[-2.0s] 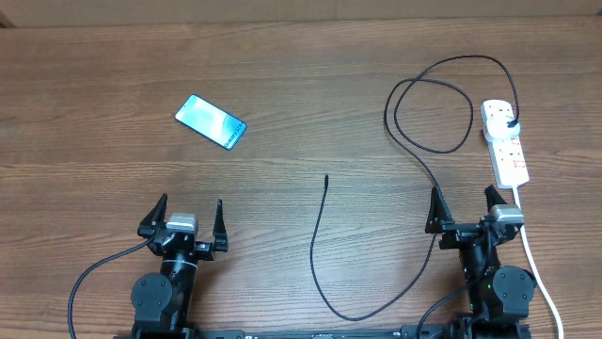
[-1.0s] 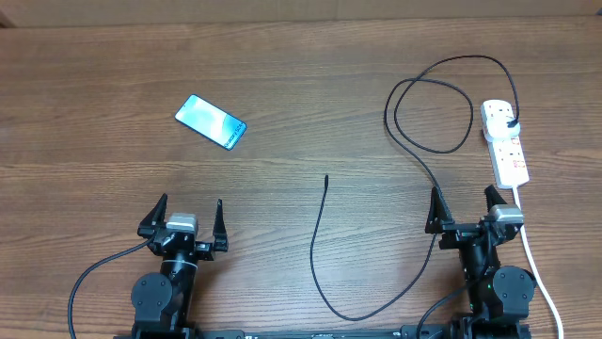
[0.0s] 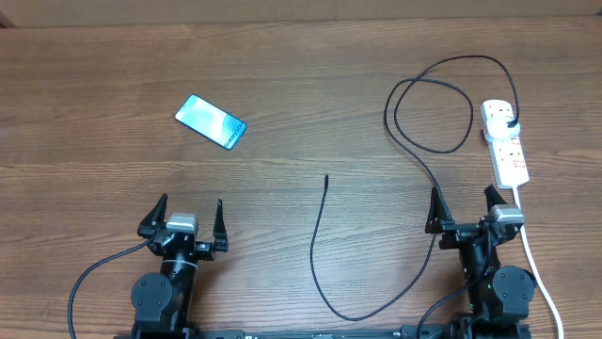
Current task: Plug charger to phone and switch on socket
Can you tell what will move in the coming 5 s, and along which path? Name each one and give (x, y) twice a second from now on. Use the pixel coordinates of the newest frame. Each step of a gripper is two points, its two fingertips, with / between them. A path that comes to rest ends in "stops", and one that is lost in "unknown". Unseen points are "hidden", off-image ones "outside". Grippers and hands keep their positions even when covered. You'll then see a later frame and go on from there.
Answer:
robot's left gripper: (167, 197)/(219, 202) (167, 197)/(218, 202) (166, 197)/(218, 202) (166, 197)/(218, 202) (163, 198)/(216, 203) (155, 184)/(211, 189) (156, 150)/(211, 155) (161, 138)/(213, 139) (168, 140)/(219, 141) (177, 148)/(225, 137) (188, 136)/(234, 124)

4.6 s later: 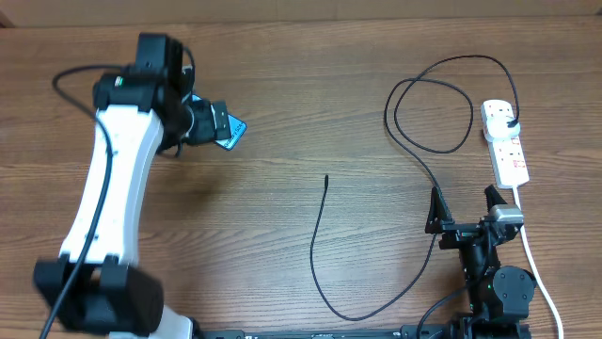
robot's left gripper: (177, 142)/(226, 131) (189, 137)/(234, 124) (189, 139)/(233, 120) (192, 141)/(230, 114) (193, 134)/(230, 105) (197, 137)/(229, 104) (210, 149)/(239, 120) (198, 147)/(225, 115) (197, 143)/(221, 108) stops

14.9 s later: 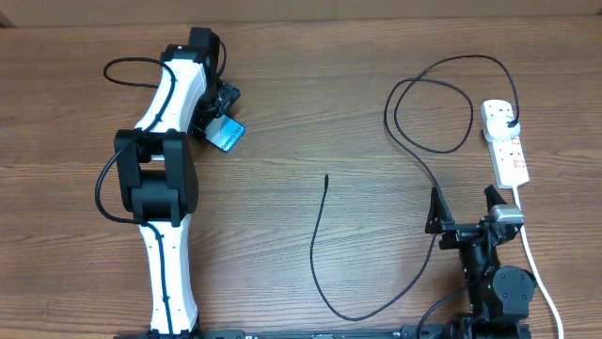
blue-screen smartphone: (210, 123) (211, 122) (211, 121) (212, 121) (212, 121) (212, 121) (212, 118) (217, 114) (222, 102) (244, 87) (273, 77)
robot's left gripper: (201, 138)/(225, 109) (201, 138)/(225, 109) (203, 135)/(223, 111) (203, 134)/(222, 111) (204, 133)/(222, 111) (204, 133)/(222, 111) (204, 130)/(223, 108) (211, 128)/(229, 106) (212, 113)/(230, 90) (241, 92)/(258, 66) (273, 84)/(284, 53)

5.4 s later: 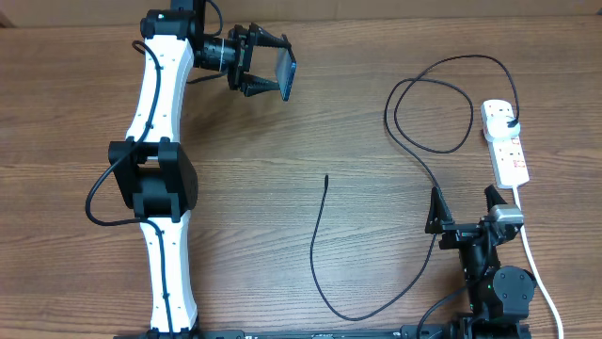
blue-screen smartphone: (285, 70) (286, 69) (287, 68) (287, 68) (287, 68) (287, 68) (287, 68) (291, 74) (294, 90) (288, 106) (285, 109)
robot's left gripper: (282, 81)/(289, 46) (283, 80)/(289, 45) (284, 79)/(290, 44) (284, 79)/(290, 44) (284, 79)/(290, 44) (284, 79)/(290, 44) (284, 80)/(289, 45) (284, 81)/(291, 47) (296, 103)/(313, 74) (278, 122)/(301, 99) (277, 123)/(302, 103)

